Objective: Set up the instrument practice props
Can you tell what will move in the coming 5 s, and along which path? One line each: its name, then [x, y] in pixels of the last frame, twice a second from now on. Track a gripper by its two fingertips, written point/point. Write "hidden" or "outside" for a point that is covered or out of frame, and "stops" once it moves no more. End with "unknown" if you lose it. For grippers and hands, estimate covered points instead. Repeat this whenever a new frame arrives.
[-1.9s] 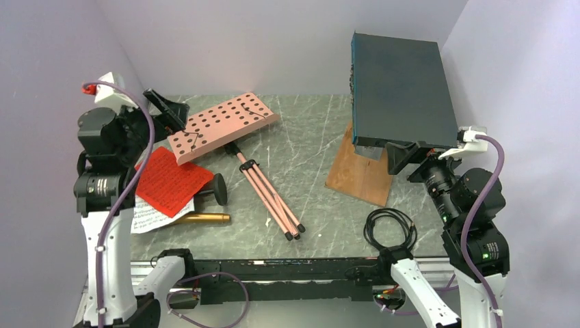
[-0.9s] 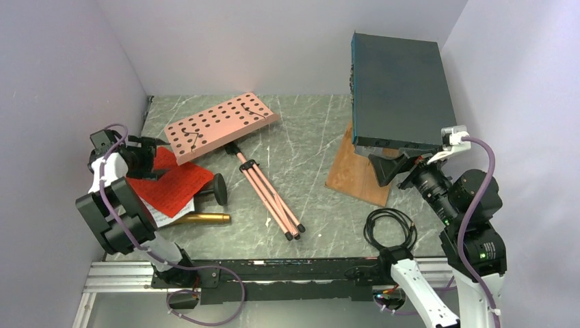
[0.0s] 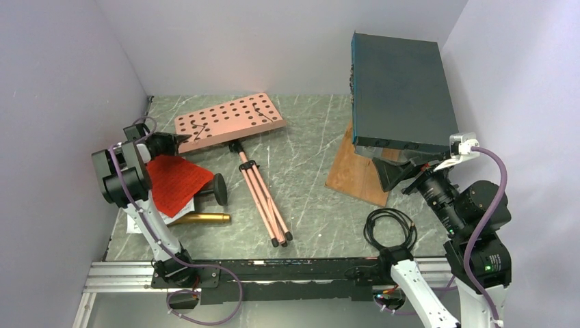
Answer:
pink music stand: [238, 148] [239, 138] [240, 98] [246, 86] [259, 96] [266, 101] [278, 101] [289, 101] [296, 99] [297, 97] [304, 94]
robot's left gripper: [191, 141]/[191, 137] [193, 117]/[193, 117] [189, 65]/[189, 65] [190, 70]/[190, 70] [193, 82]/[193, 82] [195, 88]/[195, 88] [199, 78]/[198, 79] [190, 76]/[198, 70] [210, 149]/[225, 144] [254, 143]/[267, 153] [273, 132]/[293, 141]
robot's right gripper: [375, 155]/[404, 149] [373, 155]/[402, 149] [360, 141]/[385, 138] [340, 93]/[362, 92] [331, 82]/[350, 78] [331, 99]/[338, 93] [342, 93]/[342, 93] [346, 95]/[346, 94] [348, 92]/[348, 92] stops

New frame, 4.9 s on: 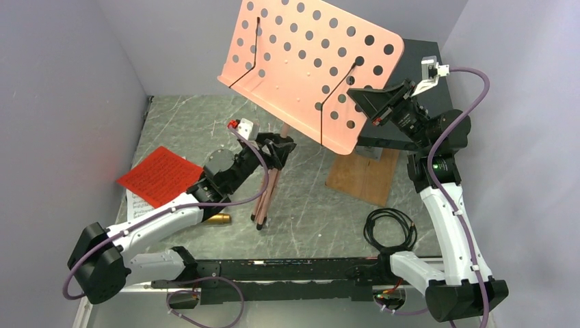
pink music stand: [305, 94] [296, 96] [295, 95] [299, 87] [293, 80] [280, 78] [274, 76] [291, 75] [307, 74] [312, 73] [313, 71]
robot's left gripper: [273, 133]/[292, 142] [272, 121]/[296, 130] [282, 122]/[299, 130] [289, 116]/[292, 118] [278, 109]/[291, 116] [272, 120]/[290, 131] [264, 117]/[291, 129] [262, 115]/[289, 127] [272, 108]/[296, 117] [293, 94]/[311, 103] [296, 86]/[313, 95]
robot's right gripper: [348, 90]/[348, 90] [341, 93]/[341, 92] [340, 90]/[340, 90] [340, 88]/[340, 88] [326, 89]/[326, 89] [308, 101]/[308, 101] [309, 88]/[309, 88] [317, 82]/[318, 82] [337, 81]/[338, 81] stops

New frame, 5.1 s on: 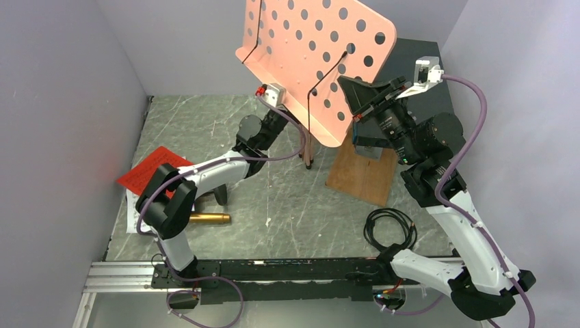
pink music stand: [313, 71] [309, 72] [290, 69] [276, 76] [257, 67] [262, 67] [274, 69] [290, 75] [304, 84] [297, 82] [283, 72]
robot's left gripper: [303, 86]/[314, 92] [302, 92]/[306, 94] [286, 92]/[290, 94] [272, 103]/[276, 105] [259, 102]/[263, 103] [269, 101]/[273, 102] [276, 96]/[280, 97] [287, 99]/[291, 101] [293, 101]/[297, 103] [285, 96]/[289, 99] [279, 89]/[284, 93]
robot's right gripper: [340, 77]/[341, 76] [338, 94]/[359, 84] [369, 127]/[392, 115] [311, 160]/[327, 153] [274, 164]/[290, 158] [263, 161]/[271, 158] [261, 157]/[269, 154] [265, 147]/[275, 145] [270, 142]/[272, 141] [260, 148]/[262, 146] [257, 150]/[259, 149]

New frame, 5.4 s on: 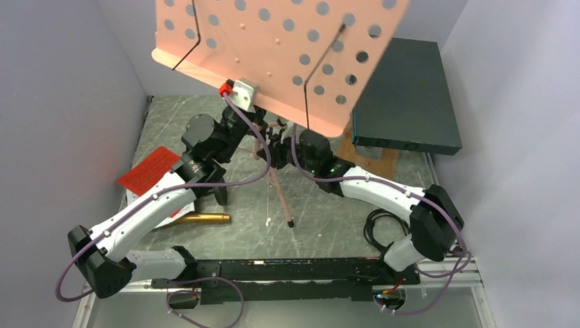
pink music stand: [274, 65] [240, 54] [245, 51] [249, 50] [252, 48] [261, 49] [266, 52] stops
robot's left gripper: [263, 78]/[269, 81] [238, 71]/[243, 71] [251, 69]/[256, 71] [257, 59]/[261, 60] [257, 59]/[262, 60] [266, 60]/[270, 62] [265, 63]/[270, 64] [242, 101]/[265, 105] [250, 125]/[268, 123] [259, 116]/[274, 118] [263, 113]/[277, 117]
robot's right gripper: [259, 151]/[261, 150] [259, 145]/[261, 144] [263, 147]/[266, 146] [268, 145]/[270, 144] [270, 147]/[272, 145] [271, 145]/[273, 144] stops

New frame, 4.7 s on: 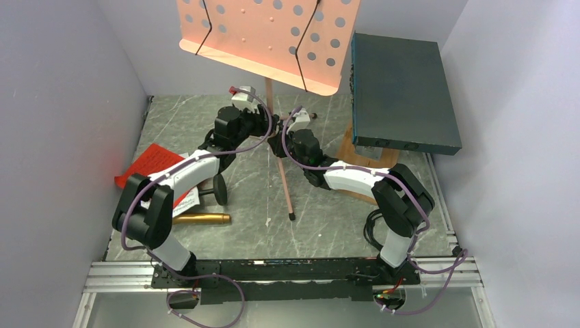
pink music stand: [268, 55] [268, 55] [267, 55] [265, 55] [267, 60] [272, 68] [279, 74] stops
robot's left gripper: [261, 116]/[275, 118] [261, 113]/[277, 116] [267, 110]/[276, 113] [272, 112]/[275, 113] [273, 115]/[276, 117] [279, 124]/[282, 127] [282, 128]/[284, 131] stops
robot's right gripper: [270, 140]/[273, 140] [269, 141]/[271, 140] [268, 140]/[271, 140] [272, 158]/[284, 157] [292, 153]/[304, 150] [286, 149]/[300, 154] [287, 139]/[296, 141] [291, 164]/[304, 148] [287, 153]/[294, 137] [286, 151]/[290, 136] [285, 149]/[288, 139]

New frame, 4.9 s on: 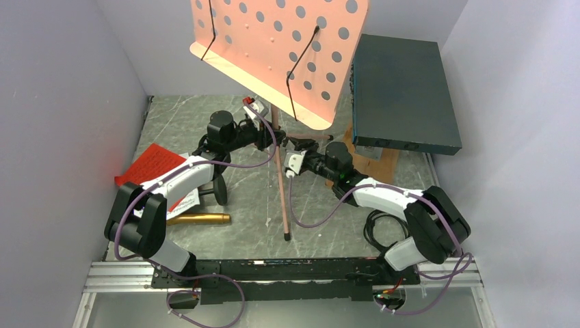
robot's right gripper: [286, 150]/[288, 139] [284, 143]/[287, 136] [285, 141]/[285, 141] [283, 140]/[289, 141] [285, 137]/[298, 138] [294, 136]/[306, 137] [292, 159]/[308, 147] [280, 151]/[287, 135] [279, 141]/[279, 139] [281, 134]/[282, 134] [284, 132]/[288, 132]

